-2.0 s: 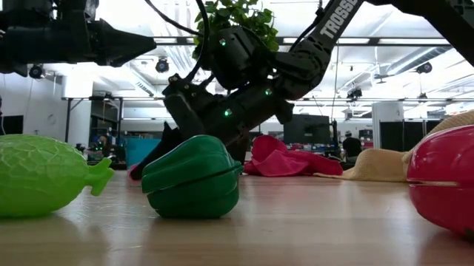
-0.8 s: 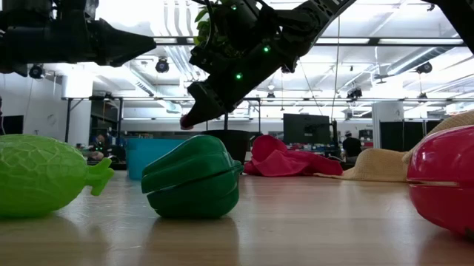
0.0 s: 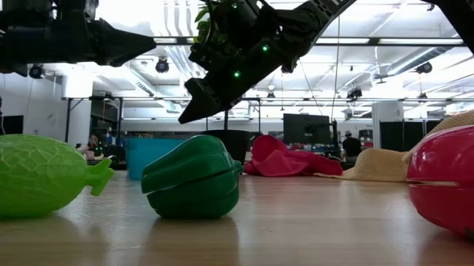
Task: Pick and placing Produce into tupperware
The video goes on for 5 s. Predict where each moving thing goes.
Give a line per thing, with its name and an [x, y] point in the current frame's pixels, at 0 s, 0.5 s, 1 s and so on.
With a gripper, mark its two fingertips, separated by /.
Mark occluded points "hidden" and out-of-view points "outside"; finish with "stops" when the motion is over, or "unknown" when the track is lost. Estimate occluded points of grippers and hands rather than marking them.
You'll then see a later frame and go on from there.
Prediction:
red toy tomato: [467, 183] [467, 183] [467, 183] [467, 183] [467, 183] [467, 183] [467, 183] [465, 183] [465, 182] [458, 181] [404, 171]
robot's right gripper: [181, 120]/[186, 119] [196, 69]/[199, 74] outside outside outside outside/[376, 58] outside/[427, 132] outside/[433, 198] outside/[430, 226] outside/[436, 227] [455, 227]/[390, 202]

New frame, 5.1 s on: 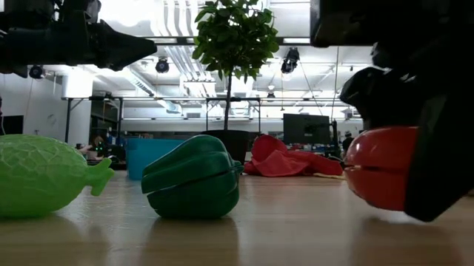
red toy tomato: [391, 168] [317, 152] [242, 115] [191, 77] [183, 85] [183, 111] [182, 125] hidden hidden hidden hidden
robot's left gripper: [155, 34]/[152, 29] [155, 34]/[152, 29] [155, 34]/[152, 29] [148, 21]/[145, 14] [136, 17]/[133, 10] [133, 21]/[129, 14] [133, 23]/[129, 17] stops
robot's right gripper: [428, 218]/[378, 198] [319, 191]/[309, 175] [217, 134]/[230, 130] [162, 75]/[175, 82] [169, 88]/[179, 93] [169, 118]/[181, 118] [167, 127]/[179, 127] [160, 114]/[175, 115] [162, 40]/[173, 51] outside/[186, 6] outside

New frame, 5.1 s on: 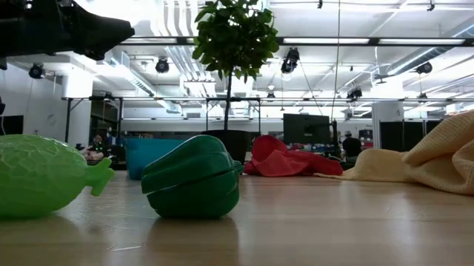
dark green toy bell pepper: [193, 178] [193, 178] [193, 178] [193, 178] [192, 177] [191, 176] [171, 122] [170, 106] [175, 112] hidden hidden
robot's left gripper: [133, 24]/[129, 18] [132, 23]/[128, 17] [125, 13]/[121, 6] stops
robot's right gripper: outside outside/[186, 35] [187, 142]/[189, 138] [198, 214]/[196, 180] [196, 207]/[195, 182] [196, 202]/[194, 182] [168, 132]/[181, 124] [162, 113]/[176, 109] [166, 117]/[180, 117] [165, 115]/[181, 115] [153, 60]/[167, 69]

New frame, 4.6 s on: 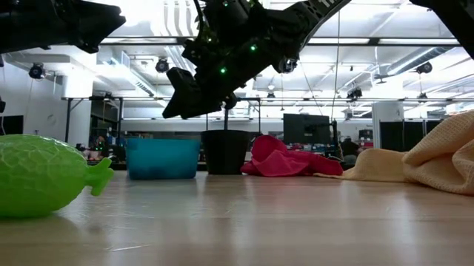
light green toy melon: [34, 176] [34, 176] [34, 176] [34, 176] [34, 176] [34, 176] [34, 176] [38, 176] [45, 176] [53, 174] [54, 174]
robot's right gripper: [165, 115]/[181, 115] [146, 32]/[159, 47] outside outside outside/[71, 42] [35, 53]/[92, 95] outside/[12, 93] outside/[32, 159] outside/[51, 180] outside/[62, 187] [5, 199]/[56, 188]

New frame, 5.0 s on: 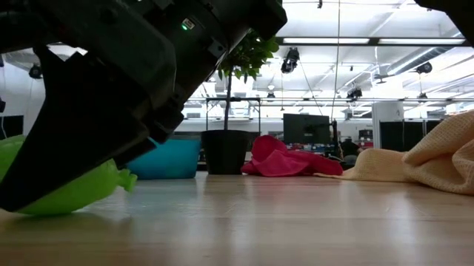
light green toy melon: [54, 174] [56, 174] [60, 136] [98, 129] [135, 123] [166, 120] [168, 133] [170, 146] [172, 157] stops
robot's left gripper: [123, 8]/[118, 0] [123, 8]/[118, 0] [123, 8]/[117, 0] [122, 8]/outside [121, 6]/outside [121, 6]/outside [121, 5]/outside [119, 3]/outside [118, 1]/outside outside [121, 7]/outside
robot's right gripper: [5, 199]/[56, 188] [13, 197]/[53, 189] [27, 154]/[59, 154] [97, 101]/[110, 101] [144, 115]/[155, 114] [160, 126]/[170, 124] [159, 127]/[173, 125] [124, 68]/[135, 84] outside outside [278, 10]/[277, 22]

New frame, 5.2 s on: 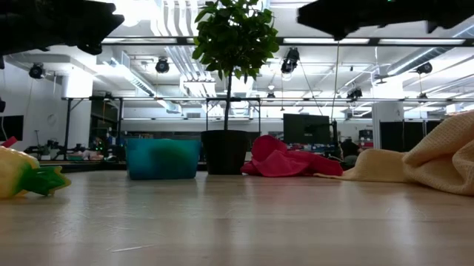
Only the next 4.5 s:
robot's left gripper: [122, 9]/[114, 0] [123, 11]/[116, 2] [123, 11]/[116, 3] [124, 14]/[118, 6] [128, 17]/[123, 7] outside outside [149, 2]/outside [108, 55]/[106, 37] [53, 82]/[47, 63]
robot's right gripper: [293, 14]/[292, 20] [344, 31]/[344, 31] [369, 46]/[369, 46] [379, 51]/[379, 51] [379, 53]/[379, 53] stops

